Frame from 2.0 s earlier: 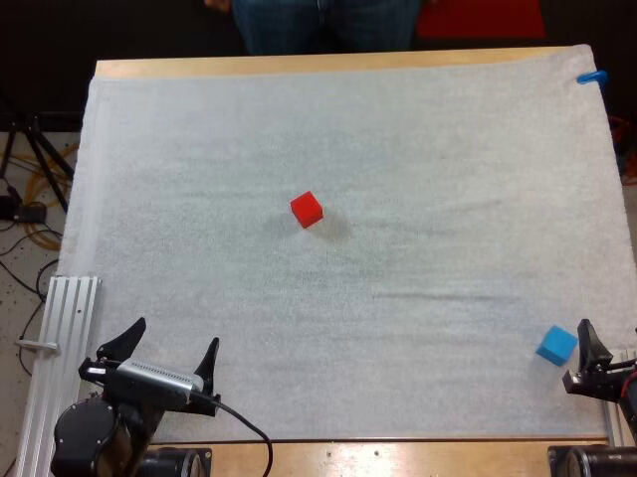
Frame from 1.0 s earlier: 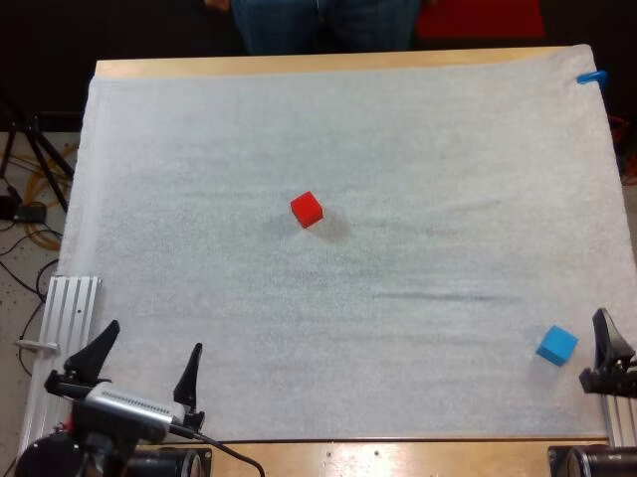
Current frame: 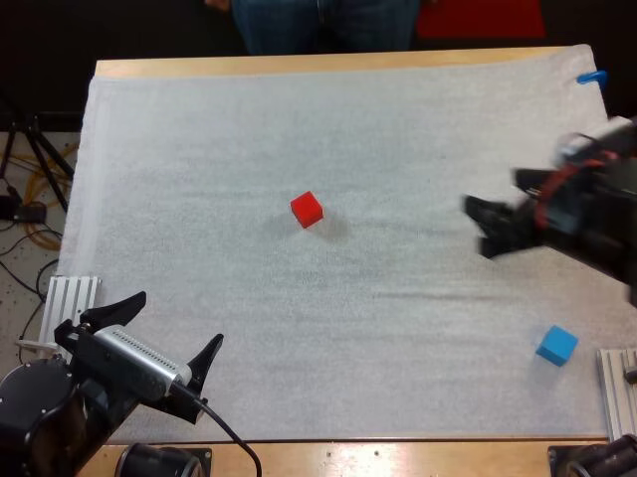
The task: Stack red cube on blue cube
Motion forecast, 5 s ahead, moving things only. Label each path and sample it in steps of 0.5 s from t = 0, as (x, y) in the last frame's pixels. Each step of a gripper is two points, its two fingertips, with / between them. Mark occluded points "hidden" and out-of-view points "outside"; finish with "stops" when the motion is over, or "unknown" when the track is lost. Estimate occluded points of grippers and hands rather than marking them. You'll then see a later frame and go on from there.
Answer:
red cube: (307, 210) (307, 210) (307, 210) (307, 210) hidden hidden hidden (498, 214) hidden hidden hidden
robot's right gripper: (461, 200)/(504, 161) (340, 175)/(374, 137) (302, 180)/(330, 146) (298, 202)/(324, 173) (302, 212)/(318, 194) (326, 189)/(343, 170) (383, 173)/(406, 155) (487, 220)/(517, 207) (545, 300)/(579, 292) (552, 338)/(585, 334) (556, 334)/(588, 337)

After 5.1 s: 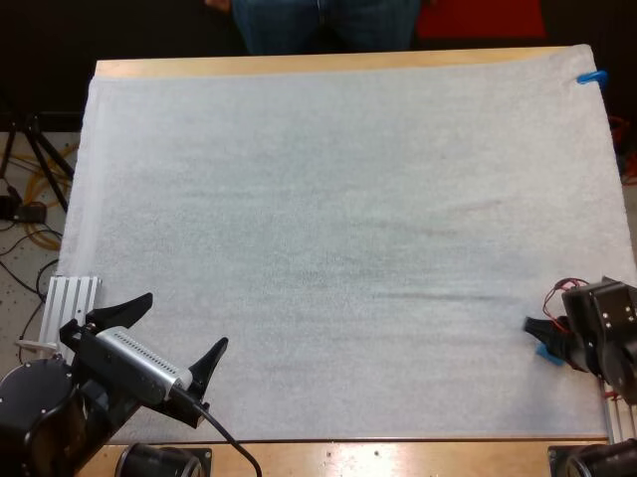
robot's left gripper: (152, 303)/(220, 338) (152, 303)/(220, 338) (152, 303)/(220, 338) (152, 303)/(220, 338) (152, 303)/(220, 338) (160, 258)/(228, 287) (129, 216)/(203, 234) (96, 259)/(179, 281) (76, 372)/(163, 397) (88, 406)/(170, 430) (89, 383)/(171, 401)
robot's right gripper: (556, 335)/(588, 338) (548, 334)/(579, 337) (553, 334)/(584, 337) (547, 333)/(590, 338) (554, 304)/(600, 306) (546, 226)/(594, 214) (602, 217)/outside (635, 247)/outside outside outside (620, 342)/outside

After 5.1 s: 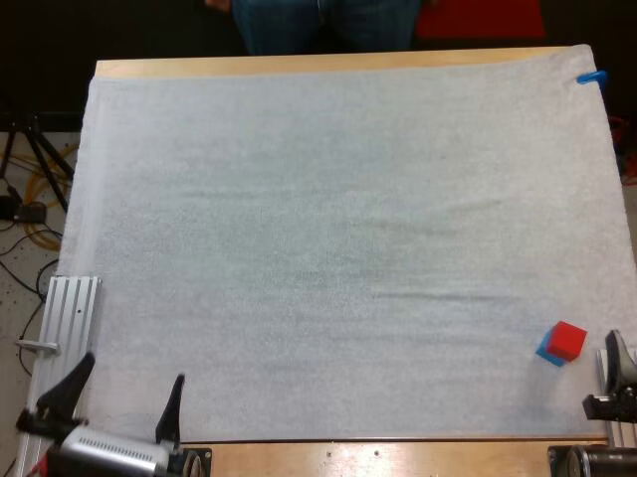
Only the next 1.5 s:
robot's left gripper: (93, 365)/(174, 384) (130, 339)/(199, 352) (137, 338)/(204, 349) (137, 338)/(204, 349)
robot's right gripper: (611, 338)/outside (593, 346)/outside (590, 343)/outside (585, 335)/(635, 326)

